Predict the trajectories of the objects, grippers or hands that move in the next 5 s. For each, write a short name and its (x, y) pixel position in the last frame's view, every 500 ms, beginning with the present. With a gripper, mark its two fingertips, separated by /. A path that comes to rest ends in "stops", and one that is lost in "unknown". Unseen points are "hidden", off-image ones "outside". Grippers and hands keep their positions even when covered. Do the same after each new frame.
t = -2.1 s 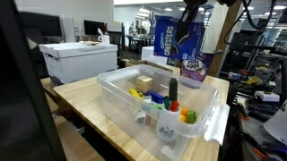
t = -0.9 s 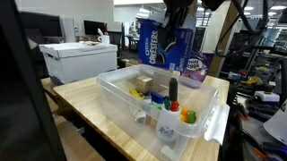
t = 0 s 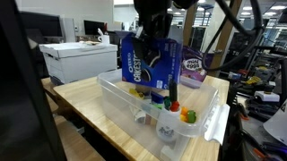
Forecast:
blue Oreo Cakesters box: (151, 61) (149, 58) (147, 53) (145, 47) (144, 42) (142, 43) (135, 42) (130, 46) (136, 51) (146, 56) (150, 62)
black robot gripper: (146, 63)/(148, 62) (141, 56)/(144, 55) (136, 50)/(139, 48) (134, 43)/(137, 41) (134, 38)/(137, 36) (130, 39)/(133, 38) (123, 38)/(126, 36) (118, 42)/(121, 40) (124, 48)/(128, 47) (135, 53)/(138, 52) (140, 59)/(143, 58)

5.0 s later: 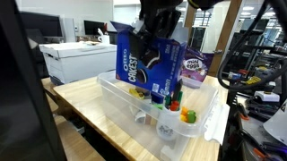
blue Oreo Cakesters box: (150, 62) (145, 69) (143, 69) (145, 70) (146, 71) (144, 69) (141, 66) (140, 66) (139, 71) (137, 75) (137, 80)
black robot gripper: (140, 59)/(143, 58) (134, 65)/(138, 64) (132, 64)/(135, 62) (134, 64)/(137, 63) (134, 66)/(137, 64) (132, 64)/(135, 63) (129, 60)/(132, 58) (126, 60)/(129, 59) (125, 65)/(128, 64) (124, 71)/(127, 70) (122, 78)/(126, 76)

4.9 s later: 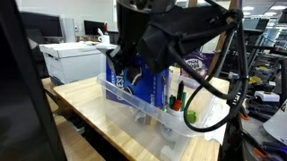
blue Oreo Cakesters box: (137, 80) (137, 85) (138, 88) (138, 90) (138, 92) (137, 93) (138, 98) (140, 103) (141, 105) stops
white mug with markers: (173, 124) (174, 124) (174, 124) (175, 124) (175, 124) (175, 124) (176, 124) (178, 124) (179, 123) stops
black robot gripper: (122, 76)/(126, 75) (123, 84)/(126, 83) (124, 88)/(127, 86) (123, 88)/(126, 86) (122, 87)/(126, 86) (122, 85)/(125, 84) (122, 90)/(125, 89) (123, 95)/(126, 93) (124, 98)/(127, 97) stops

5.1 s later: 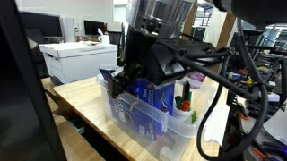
blue Oreo Cakesters box: (140, 106) (138, 105) (135, 102) (135, 104) (135, 105) (135, 106) (133, 109) (132, 112) stops
white mug with markers: (180, 123) (180, 123) (180, 123) (180, 123) (180, 123) (180, 123) (178, 125) (176, 126) stops
black robot gripper: (122, 100)/(126, 98) (121, 98)/(124, 96) (120, 95)/(123, 93) (119, 96)/(123, 95) (120, 98)/(123, 96) (121, 98)/(124, 96) (120, 98)/(128, 94) (120, 98)/(132, 92) (119, 96)/(141, 86) (114, 90)/(142, 78) (113, 84)/(136, 75)

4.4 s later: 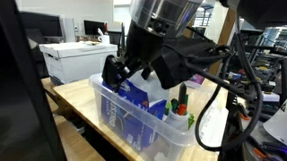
black robot gripper: (114, 92)/(143, 79) (113, 85)/(138, 75) (112, 79)/(132, 72) (111, 74)/(126, 70) (116, 83)/(126, 79) (121, 91)/(126, 88) (123, 96)/(126, 93) (124, 99)/(127, 96) (121, 98)/(133, 93) (118, 97)/(139, 89) (116, 94)/(136, 88)

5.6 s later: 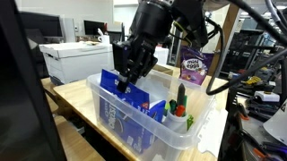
black robot gripper: (120, 92)/(126, 89) (123, 94)/(126, 92) (124, 96)/(127, 93) (127, 98)/(130, 95) (127, 98)/(130, 96) (128, 99)/(131, 97) (126, 98)/(133, 93) (119, 87)/(135, 79) (121, 69)/(139, 63) (135, 62)/(148, 58) (153, 65)/(159, 62)

